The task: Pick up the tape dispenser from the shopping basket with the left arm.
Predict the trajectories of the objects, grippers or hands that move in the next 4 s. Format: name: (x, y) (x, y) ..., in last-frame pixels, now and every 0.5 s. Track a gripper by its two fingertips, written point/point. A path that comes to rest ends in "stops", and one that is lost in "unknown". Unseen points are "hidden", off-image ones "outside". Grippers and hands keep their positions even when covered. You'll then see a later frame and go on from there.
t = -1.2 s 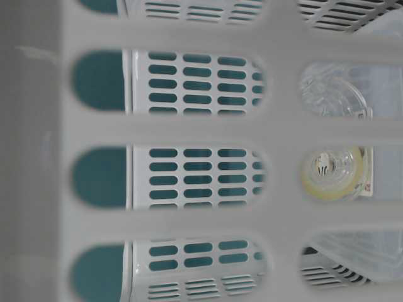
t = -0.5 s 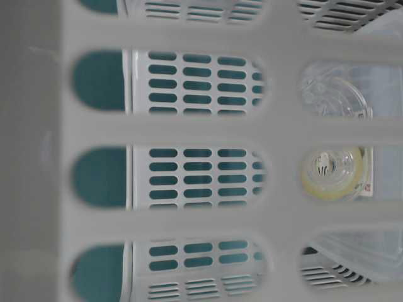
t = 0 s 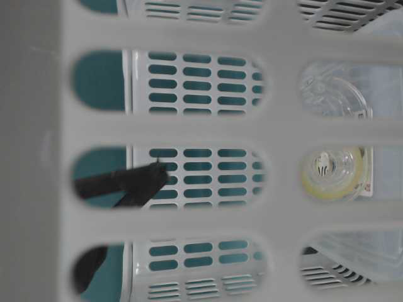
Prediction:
clear plastic tape dispenser: (334, 140) (334, 140) (256, 139) (115, 133) (79, 137) (115, 143) (130, 143) (135, 139) (141, 137)
black robot gripper: (166, 165)/(167, 176) (309, 162)/(306, 165) (262, 155)/(258, 157) (114, 152)/(111, 152) (76, 155)/(74, 152) (118, 160)/(115, 155) (136, 159)/(132, 154) (141, 155)/(138, 151) (146, 153)/(143, 149)

